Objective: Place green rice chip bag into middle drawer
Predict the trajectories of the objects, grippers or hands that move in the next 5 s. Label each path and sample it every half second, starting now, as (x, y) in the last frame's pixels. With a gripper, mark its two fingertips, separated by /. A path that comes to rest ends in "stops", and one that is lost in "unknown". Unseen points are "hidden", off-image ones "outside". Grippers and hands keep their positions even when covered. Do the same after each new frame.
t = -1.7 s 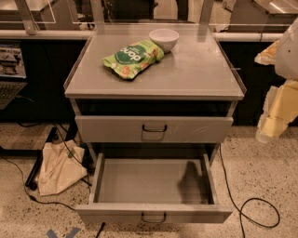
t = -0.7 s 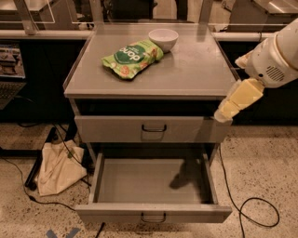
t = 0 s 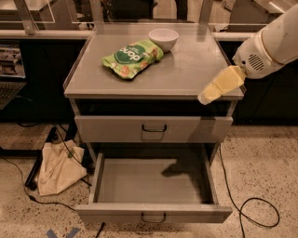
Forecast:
robot gripper: (201, 101)/(201, 98) (196, 103)/(195, 99) (195, 95)/(196, 92) (198, 82)/(199, 81) (201, 69)/(203, 70) (199, 59)/(202, 61) (197, 49)/(200, 52) (193, 46)/(196, 50) (175, 53)/(179, 56) (168, 50)/(171, 53) (162, 42)/(166, 46)

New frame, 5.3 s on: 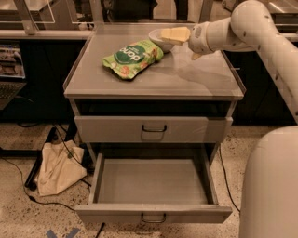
robot gripper: (156, 34)/(161, 39) (145, 27)/(150, 32) (135, 32)/(141, 39) (126, 42)/(134, 52) (120, 48)/(129, 59) (115, 52)/(125, 64) (115, 54)/(125, 65) (120, 55)/(125, 62) (123, 55)/(126, 59) (124, 55)/(127, 58) (128, 58)/(130, 62)

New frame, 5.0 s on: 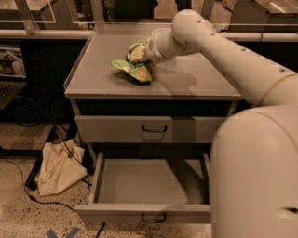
green rice chip bag: (137, 61) (147, 71) (165, 82) (176, 95) (171, 101) (170, 122) (180, 139) (183, 147) (185, 152) (186, 155) (183, 162)
robot gripper: (128, 58)/(130, 62) (138, 68)/(140, 72) (157, 78)/(159, 81) (168, 89)/(169, 92) (163, 94)/(165, 98) (162, 116)/(163, 120) (170, 133)/(171, 137) (176, 140)/(176, 144) (177, 145)/(178, 148) (179, 148)/(179, 152) (176, 156)/(177, 159)

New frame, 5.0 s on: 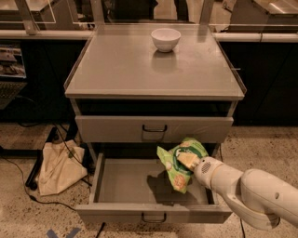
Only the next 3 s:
green rice chip bag: (183, 162) (180, 172) (179, 176) (176, 173) (172, 169) (170, 170) (166, 169)
robot gripper: (176, 156)/(177, 159) (175, 164)/(175, 168) (174, 170)/(175, 172) (171, 167)/(172, 170) (169, 162)/(169, 165) (167, 162)/(167, 167) (163, 160)/(165, 169)

